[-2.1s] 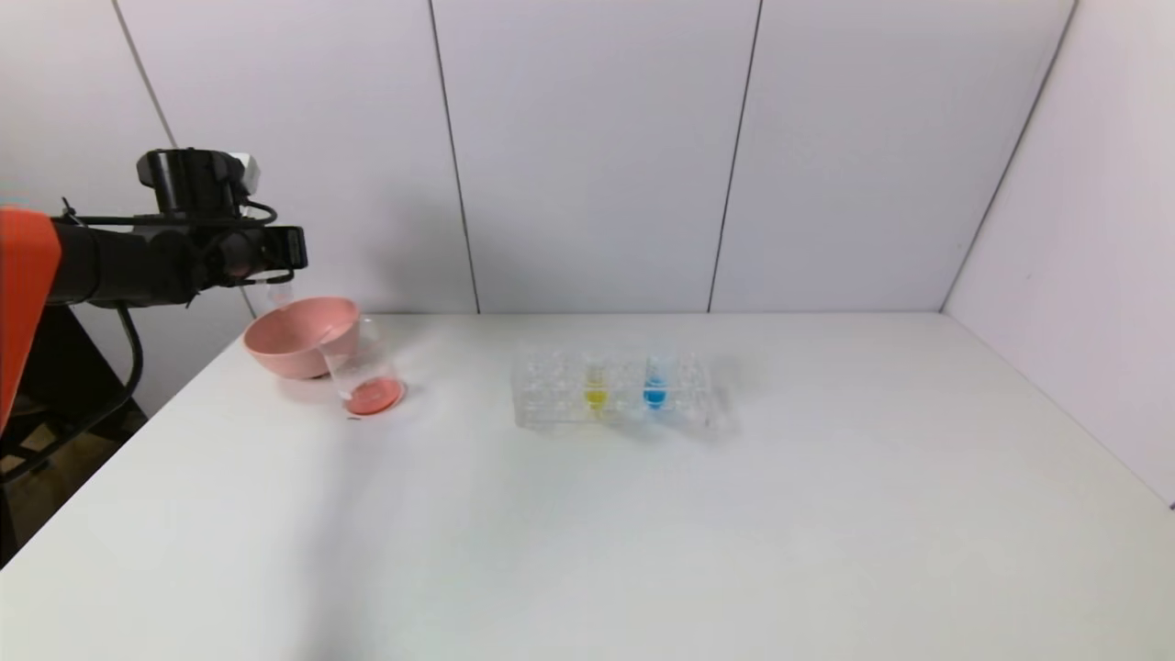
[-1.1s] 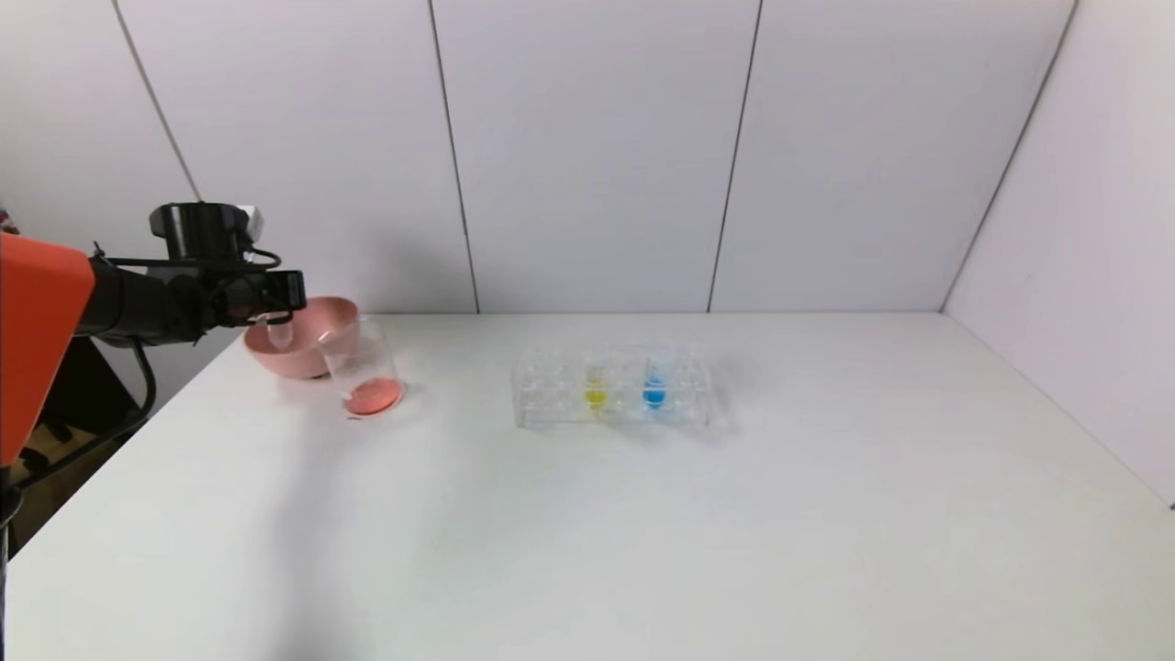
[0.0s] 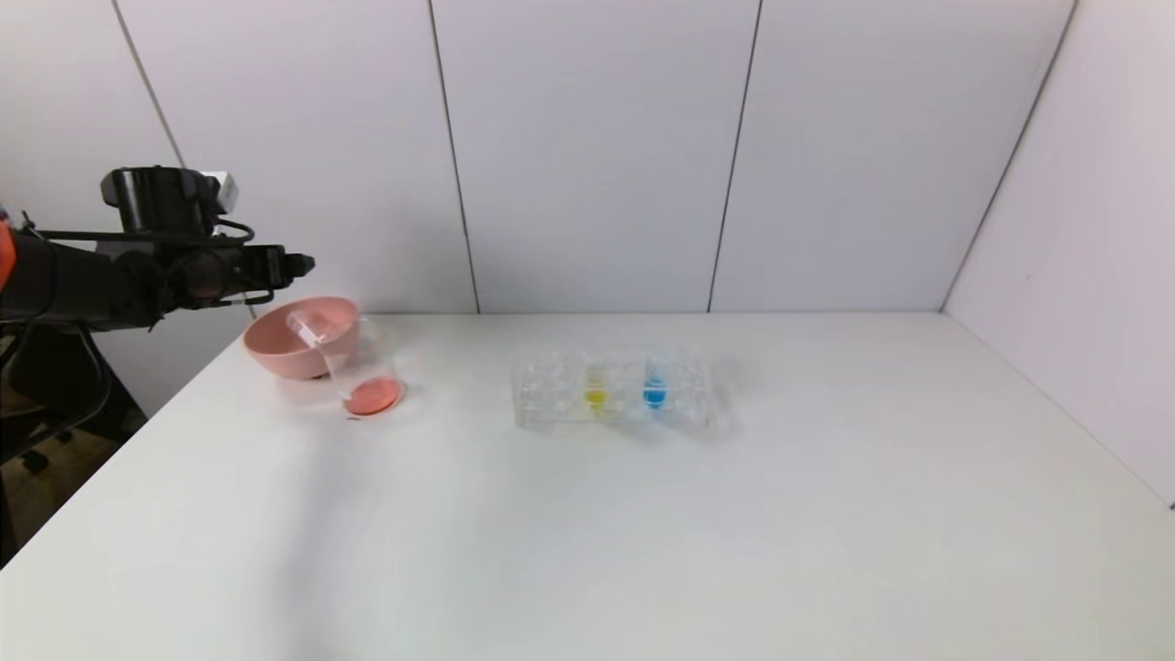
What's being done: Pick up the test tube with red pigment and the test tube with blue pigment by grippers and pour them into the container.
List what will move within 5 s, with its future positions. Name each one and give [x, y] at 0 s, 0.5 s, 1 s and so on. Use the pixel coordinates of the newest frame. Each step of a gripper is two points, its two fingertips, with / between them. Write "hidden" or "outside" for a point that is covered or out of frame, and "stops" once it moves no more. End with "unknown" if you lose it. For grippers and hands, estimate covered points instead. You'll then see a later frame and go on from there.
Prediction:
robot's left gripper: [229, 266]/[305, 261] [222, 236]/[306, 234] [244, 225]/[333, 226] [296, 235]/[384, 243] [373, 264]/[451, 283] [444, 318]/[511, 353] [526, 354]/[591, 397] [587, 393]/[655, 436] [629, 394]/[700, 428] [648, 383]/[719, 412] [651, 371]/[724, 397]

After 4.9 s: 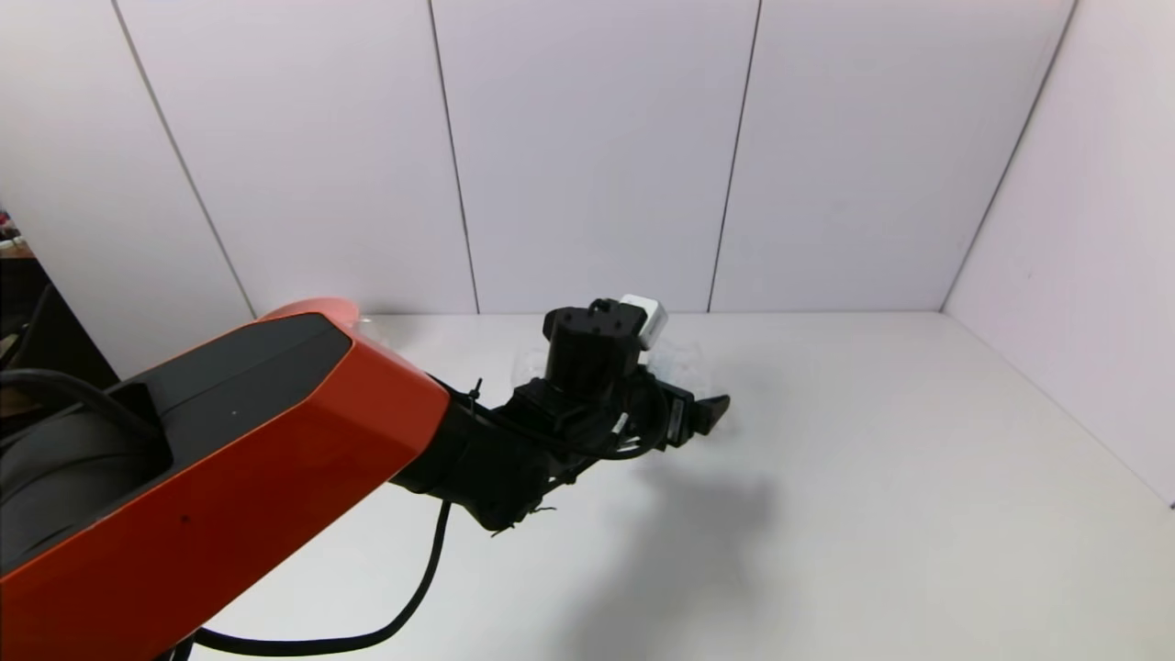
robot's left gripper: [650, 373]/[722, 400] [656, 361]/[730, 388] [657, 360]/[730, 388] [651, 361]/[724, 389] [650, 358]/[723, 385] [646, 351]/[718, 375] [640, 342]/[712, 362] [638, 342]/[708, 362] [635, 341]/[705, 360] [629, 335]/[698, 353] [628, 336]/[690, 351]

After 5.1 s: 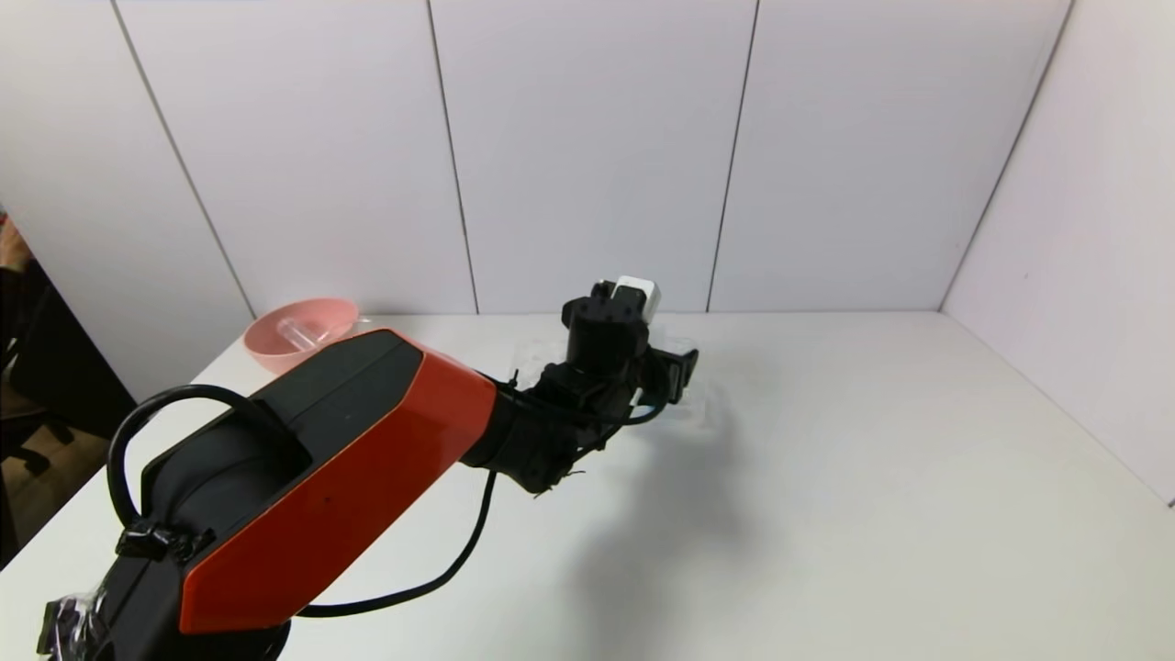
test tube with blue pigment: [655, 371] [654, 368] [654, 367] [653, 347] [648, 325] [650, 292] [619, 244] [588, 217] [543, 228] [479, 229] [414, 229]
robot's left gripper: [630, 336]/[683, 349] [646, 338]/[663, 342] [646, 337]/[662, 341] [646, 319]/[663, 323] [648, 296]/[666, 299] [654, 259]/[674, 263] [623, 218]/[645, 222] [587, 183]/[610, 187] [546, 195]/[567, 199] [489, 197]/[508, 200] [418, 200]/[435, 204]

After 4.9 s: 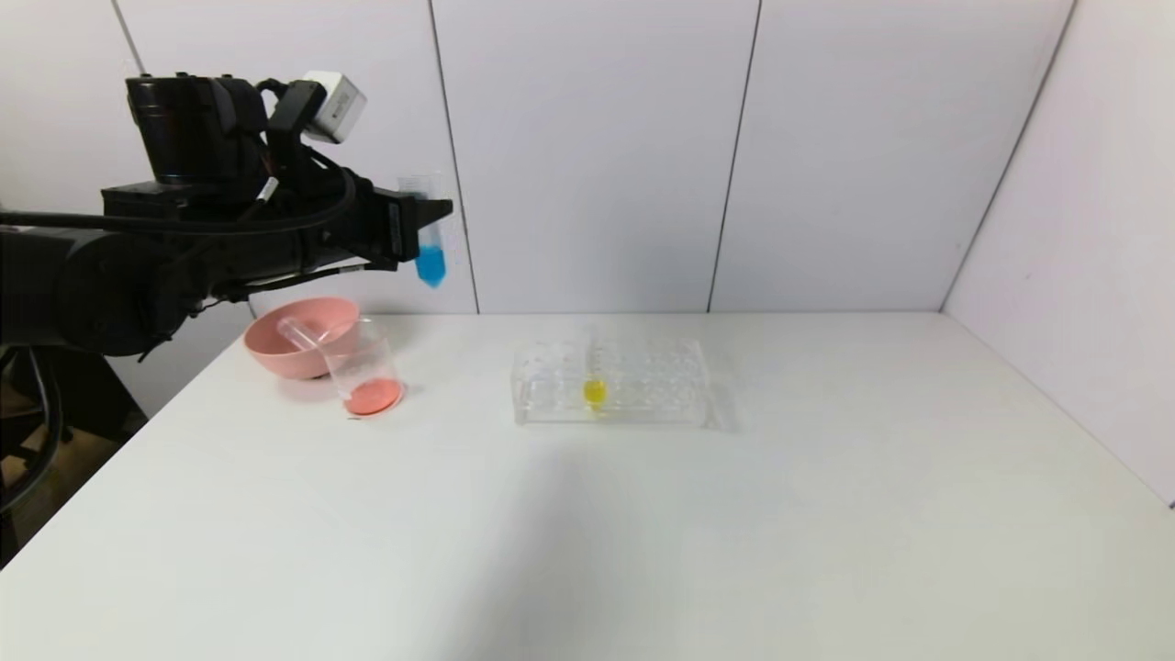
test tube with blue pigment: [424, 229] [352, 228] [292, 231] [254, 239] [250, 242] [245, 261] [251, 267] [253, 269] [253, 279] [256, 288] [258, 297]
robot's left gripper: [429, 199]/[446, 203] [357, 199]/[374, 202] [288, 202]/[305, 204] [250, 214]/[268, 215] [250, 217]/[267, 219] [251, 236]/[267, 242] [263, 246]/[276, 256] [266, 246]/[279, 258] [271, 261]/[281, 275] [271, 275]/[277, 291] [280, 283]/[285, 298]

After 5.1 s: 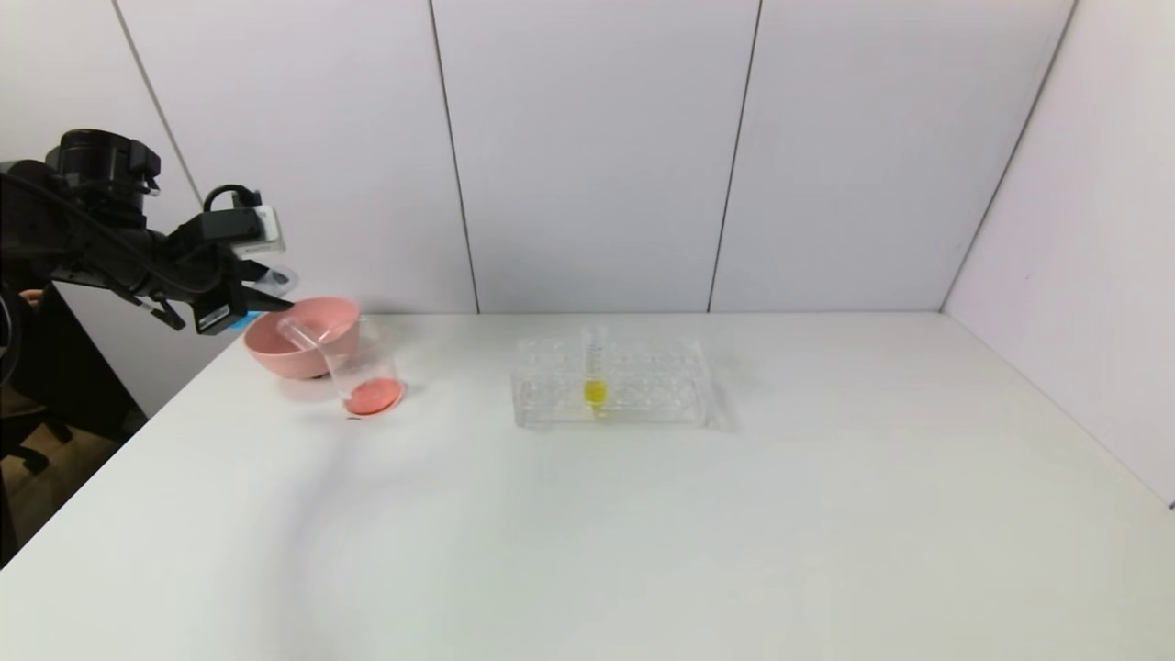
test tube with blue pigment: [259, 299] [267, 294] [270, 303] [271, 307] [260, 311] [252, 320] [249, 325] stops
robot's left gripper: [280, 284]/[285, 300] [289, 281]/[293, 297] [293, 291]/[296, 307] [294, 294]/[297, 310] [280, 299]/[282, 315] [276, 313]/[277, 330] [275, 315]/[276, 332] stops

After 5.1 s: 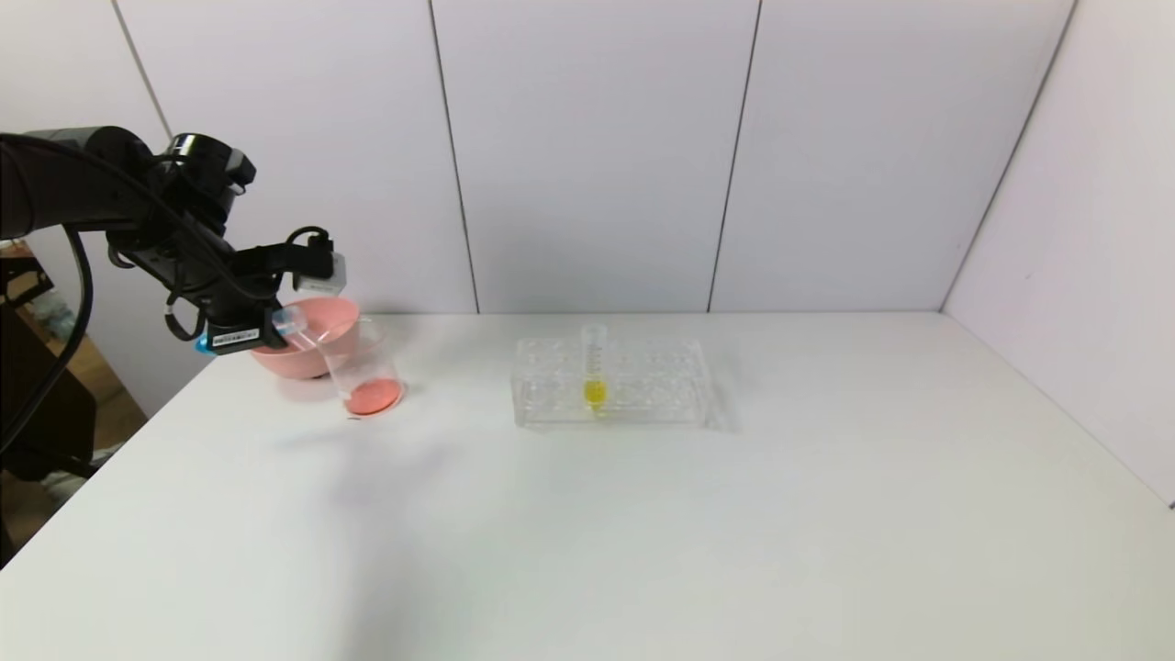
test tube with blue pigment: [248, 330] [250, 330] [253, 329] [260, 329] [266, 329] [273, 330] [281, 329] stops
robot's left gripper: [280, 322]/[281, 339] [278, 320]/[279, 337] [283, 317]/[284, 334] [291, 317]/[291, 333] [294, 318]/[294, 335] [296, 317]/[297, 334] [303, 316]/[303, 333] stops

